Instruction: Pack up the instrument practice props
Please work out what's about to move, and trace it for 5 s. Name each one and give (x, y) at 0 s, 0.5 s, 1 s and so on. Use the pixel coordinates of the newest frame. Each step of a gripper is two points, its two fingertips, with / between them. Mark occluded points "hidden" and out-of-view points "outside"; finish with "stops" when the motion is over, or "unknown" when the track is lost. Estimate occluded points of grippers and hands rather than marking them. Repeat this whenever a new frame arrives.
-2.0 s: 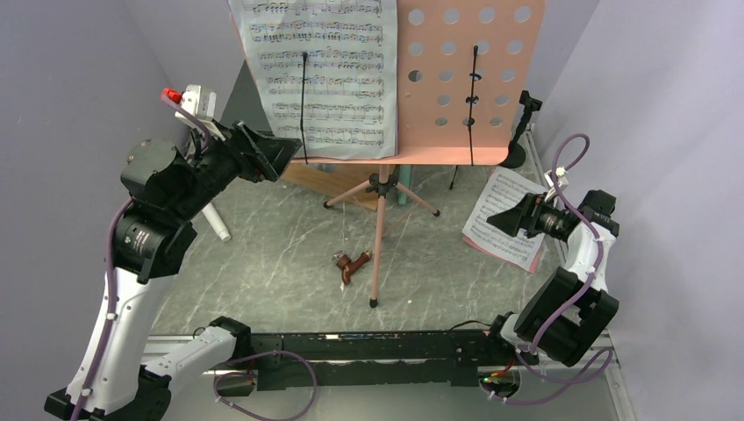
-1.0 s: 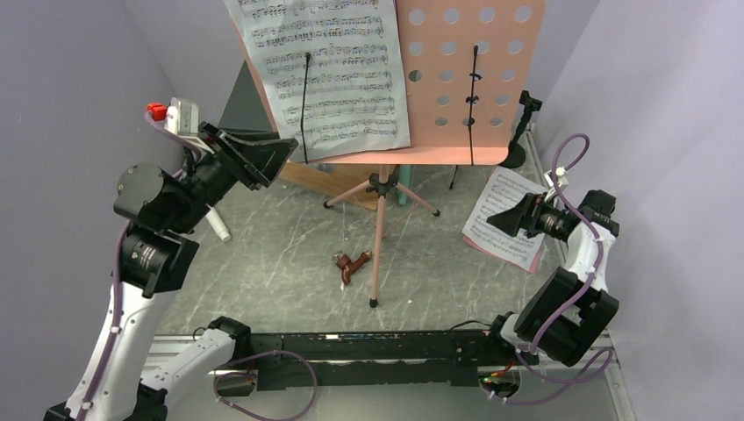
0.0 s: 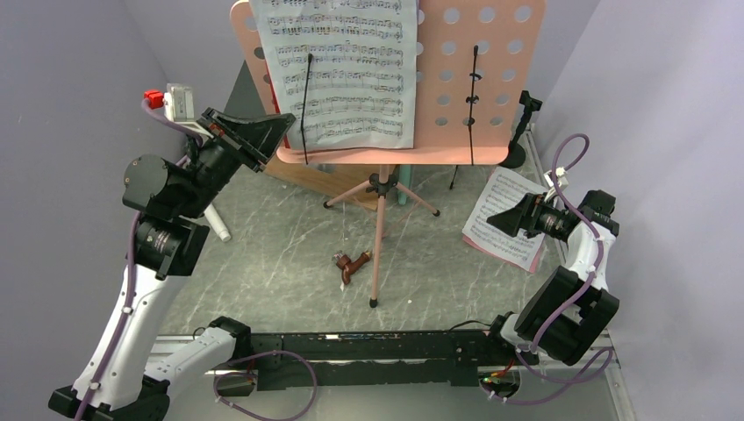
white sheet music page: (341, 67) (309, 70) (297, 71) stops
purple sheet music page: (342, 67) (312, 69) (299, 70) stops
red sheet music page: (337, 67) hidden (301, 69) stops
robot's left gripper: (292, 114)/(292, 114) (259, 120)/(259, 120) (267, 124)/(271, 124) (252, 132)/(271, 135) (250, 137)/(271, 135) (258, 139)/(275, 137) (261, 139)/(278, 136) (261, 140)/(279, 137) (261, 139)/(280, 137) (263, 141)/(281, 139) (251, 144)/(270, 142)

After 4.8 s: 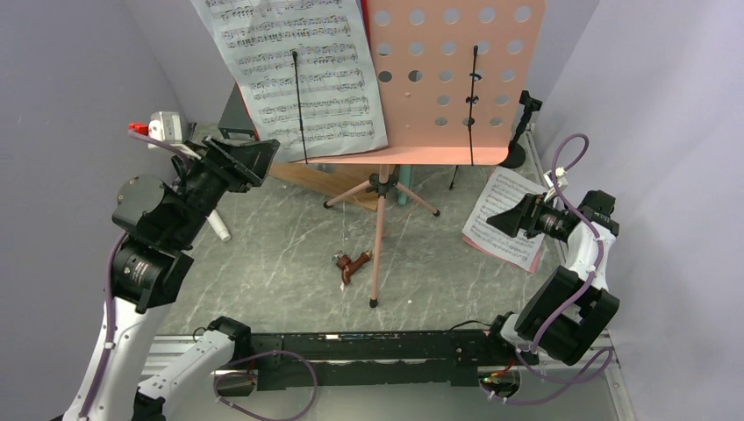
white sheet music page: (298, 72) (298, 72) (298, 72) (298, 72) (298, 72) (299, 72) (298, 72) (298, 72) (299, 72) (296, 71) (282, 68)
robot's left gripper: (257, 142)/(276, 140) (255, 143)/(272, 142) (262, 142)/(279, 140) (262, 142)/(280, 140) (264, 141)/(283, 139) (269, 141)/(283, 139) (278, 141)/(286, 141) (282, 137)/(293, 138) (277, 122)/(291, 126) (279, 111)/(282, 112) (264, 107)/(264, 107)

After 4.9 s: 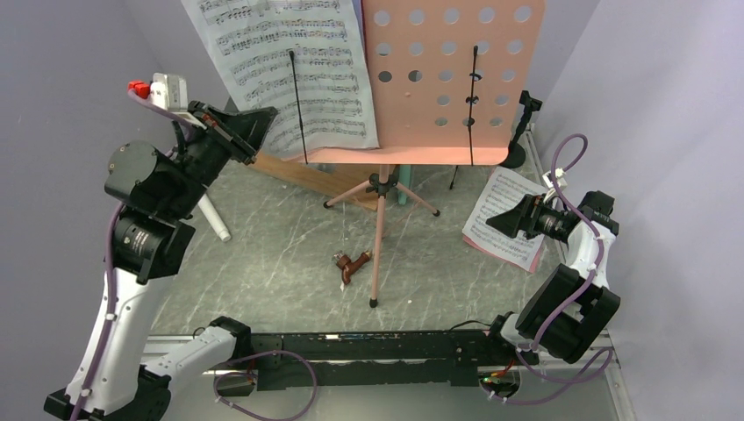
white sheet music page: (291, 70) (243, 61) (210, 68) (211, 125) (224, 163) (248, 181) (250, 226) (292, 252) (354, 248) (370, 246) (391, 256)
purple sheet music page: (295, 70) (288, 70) (275, 71) (267, 69) stops
red sheet music page: (296, 70) (289, 70) (277, 70) (270, 69) stops
robot's left gripper: (272, 108)/(272, 108) (237, 98)/(237, 98) (192, 89)/(192, 89) (181, 94)/(181, 94) (170, 100)/(170, 100) (199, 136)/(199, 136) (201, 184)/(201, 184) (266, 209)/(266, 209) (321, 242)/(321, 242) (336, 252)/(336, 252) (367, 277)/(367, 277)
robot's right gripper: (488, 220)/(502, 218) (488, 220)/(502, 218) (488, 220)/(502, 218) (488, 220)/(502, 218) (488, 220)/(502, 218) (487, 222)/(500, 220) (486, 222)/(500, 220) (482, 229)/(495, 224) (474, 242)/(486, 224) (450, 262)/(456, 233) (443, 259)/(445, 234)

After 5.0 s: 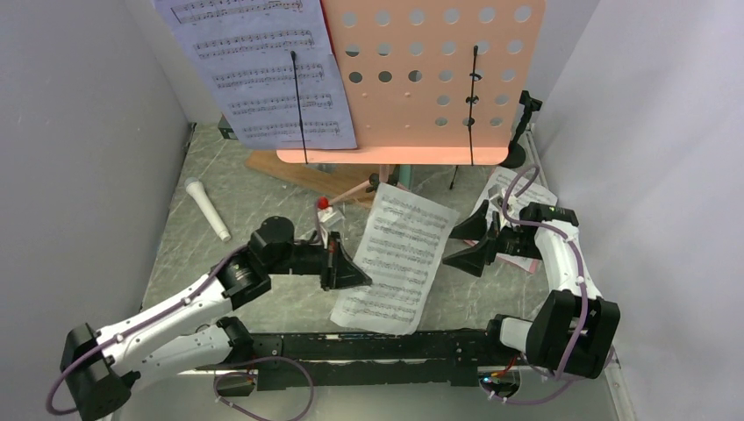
white sheet music page: (394, 259) (417, 245) (439, 231) (463, 220) (489, 211) (503, 218) stops
robot's left gripper: (370, 279)/(370, 279) (387, 276)/(387, 276) (384, 266)/(392, 278) (317, 228)/(346, 248) (287, 236)/(318, 258) (285, 236)/(316, 255) (286, 232)/(317, 246) (299, 237)/(325, 250) (283, 193)/(307, 206) (259, 158)/(291, 164) (248, 158)/(287, 174)
robot's right gripper: (443, 259)/(445, 234) (445, 251)/(447, 231) (455, 229)/(455, 229) (506, 211)/(506, 211) (528, 197)/(528, 197) (541, 206)/(557, 206) (488, 201)/(520, 195) (474, 225)/(499, 214) stops

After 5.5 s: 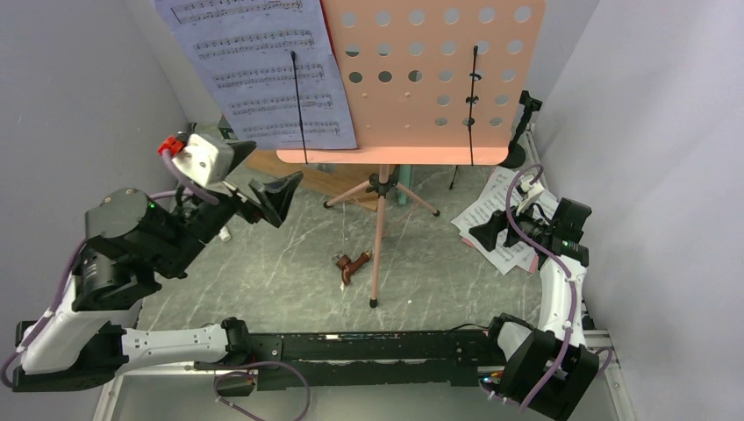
robot's left gripper: (257, 143)/(301, 171) (214, 113)/(271, 142) (141, 94)/(195, 111) (141, 85)/(201, 102) (311, 127)/(347, 179) (411, 273)/(402, 312) (305, 216)/(330, 245) (216, 222)/(251, 211) (178, 182)/(203, 158) (197, 128)/(218, 119) (212, 117)/(234, 106)

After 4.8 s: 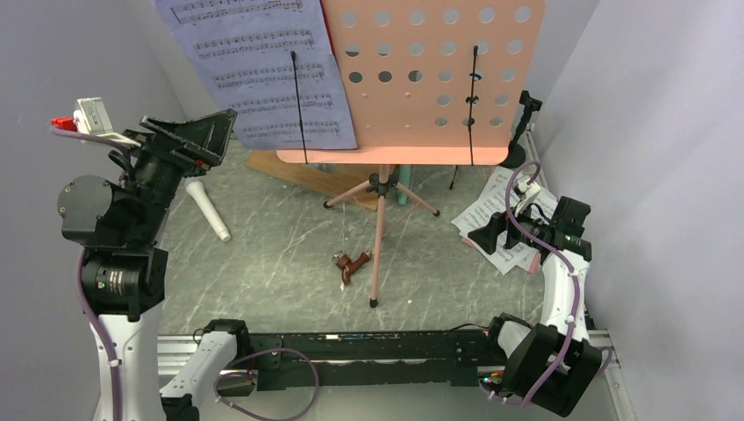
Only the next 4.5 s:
purple sheet music page: (266, 69) (266, 69) (266, 69) (266, 69) (266, 69) (267, 69) (268, 70) (270, 71) (259, 71) (224, 100)
red sheet music page: (269, 69) (269, 69) (269, 69) (269, 69) (269, 69) (269, 69) (269, 69) (270, 69) (263, 69) (243, 71)
robot's left gripper: (211, 119)/(232, 109) (217, 112)/(240, 101) (221, 109)/(243, 98) (207, 114)/(226, 106) (217, 110)/(235, 102) (220, 109)/(239, 101) (224, 109)/(243, 101) (229, 109)/(237, 106) (237, 108)/(237, 108) (177, 123)/(177, 123)

